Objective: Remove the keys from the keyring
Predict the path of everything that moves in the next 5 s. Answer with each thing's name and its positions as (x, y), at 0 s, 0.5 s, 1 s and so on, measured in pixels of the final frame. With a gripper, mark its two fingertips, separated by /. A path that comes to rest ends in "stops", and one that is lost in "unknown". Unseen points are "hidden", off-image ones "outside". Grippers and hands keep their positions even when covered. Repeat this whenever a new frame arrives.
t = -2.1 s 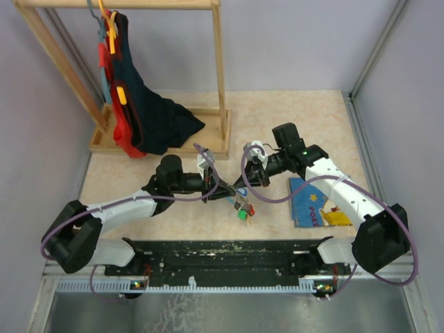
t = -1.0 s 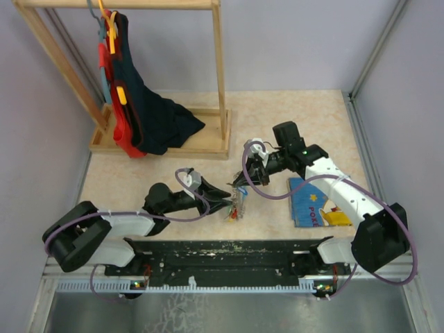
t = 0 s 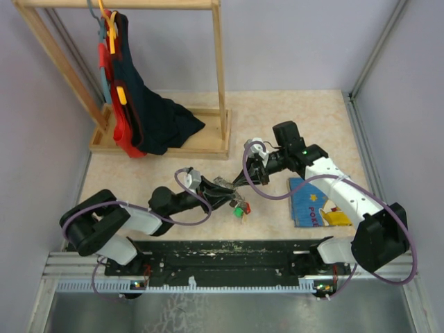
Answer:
large keyring with blue handle and keys: (231, 193) (233, 194) (234, 194) (234, 194) (233, 193) (236, 194) (240, 198) (237, 195) (234, 193) (231, 192) (230, 189)
robot's left gripper: (235, 192)/(235, 195) (235, 190)/(236, 191) (235, 190)/(235, 190) (235, 190)/(235, 190) (235, 189)/(235, 189) (234, 187)/(234, 187) (235, 188)/(235, 188) (235, 188)/(235, 188) (236, 187)/(236, 187) (230, 186)/(230, 186) (225, 194)/(226, 200)

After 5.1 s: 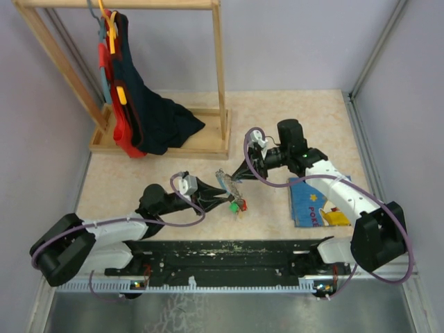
robot's left gripper: (227, 193)/(228, 199) (229, 185)/(232, 190) (232, 187)/(233, 190) (233, 186)/(234, 188) (233, 185)/(234, 187) (233, 185)/(233, 185) (232, 186)/(232, 186) (238, 182)/(238, 182) (236, 183)/(236, 183) (230, 188)/(231, 194) (233, 188)/(234, 194)

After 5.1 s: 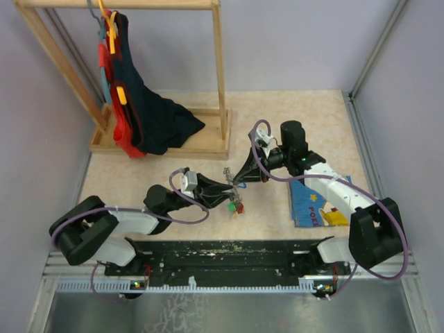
large keyring with blue handle and keys: (232, 189) (240, 196) (243, 199) (247, 198) (238, 197) (235, 197) (229, 192) (229, 192) (239, 191) (235, 189) (233, 191)
robot's left gripper: (233, 188)/(235, 193) (234, 187)/(235, 190) (235, 188)/(236, 191) (233, 192)/(233, 194) (229, 195)/(230, 198) (229, 196)/(230, 200) (236, 198)/(237, 203) (238, 191)/(239, 195) (237, 188)/(239, 190) stops

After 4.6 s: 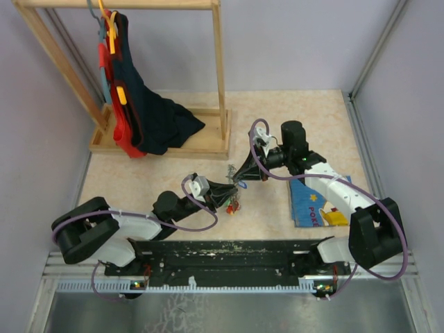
large keyring with blue handle and keys: (233, 189) (232, 191) (240, 191) (237, 190) (235, 191) (234, 194) (232, 191) (236, 191) (240, 195) (243, 200) (239, 203)
robot's right gripper: (233, 178)/(233, 178) (233, 177)/(233, 177) (233, 177)/(233, 176) (233, 178)/(233, 178) (233, 179)/(233, 178) (232, 179)/(232, 178) (230, 178)/(229, 178) (228, 178)/(228, 178) (228, 181)/(228, 181) (227, 183)/(226, 182) (225, 185)/(225, 184)

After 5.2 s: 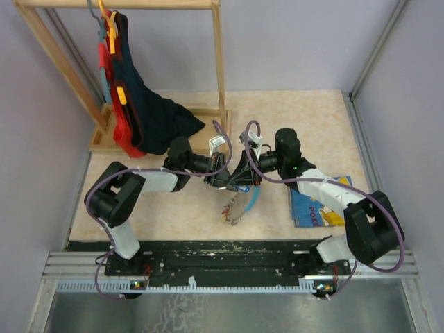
large keyring with blue handle and keys: (241, 204) (243, 206) (243, 201) (243, 200) (241, 199) (239, 198) stops
robot's left gripper: (238, 189)/(238, 189) (240, 189)/(240, 189) (239, 187)/(239, 187) (236, 180)/(236, 183) (228, 183)/(229, 188) (227, 189)/(228, 197) (225, 182)/(226, 191) (223, 185)/(225, 192) (227, 187)/(228, 190) stops

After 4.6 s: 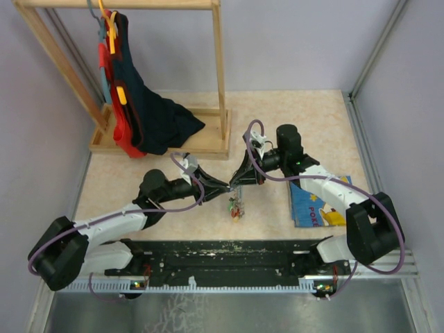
large keyring with blue handle and keys: (237, 195) (237, 197) (237, 198) (236, 196) (235, 195) (234, 195) (237, 192) (235, 187) stops
key with blue tag: (232, 188) (233, 188) (233, 187) (232, 184) (232, 179) stops
robot's left gripper: (229, 186)/(230, 188) (230, 187)/(230, 187) (229, 189)/(229, 189) (227, 183)/(227, 183) (228, 178)/(228, 178) (228, 178)/(228, 178) (229, 178)/(229, 178) (228, 176)/(228, 176) (230, 173)/(230, 173) stops
robot's right gripper: (229, 183)/(229, 183) (229, 183)/(229, 183) (238, 175)/(235, 167) (245, 194)/(243, 189) (241, 197)/(239, 191) (241, 193)/(240, 187) (241, 191)/(240, 184) (246, 192)/(245, 185) (241, 184)/(240, 177) (239, 183)/(239, 176) (238, 181)/(238, 177)

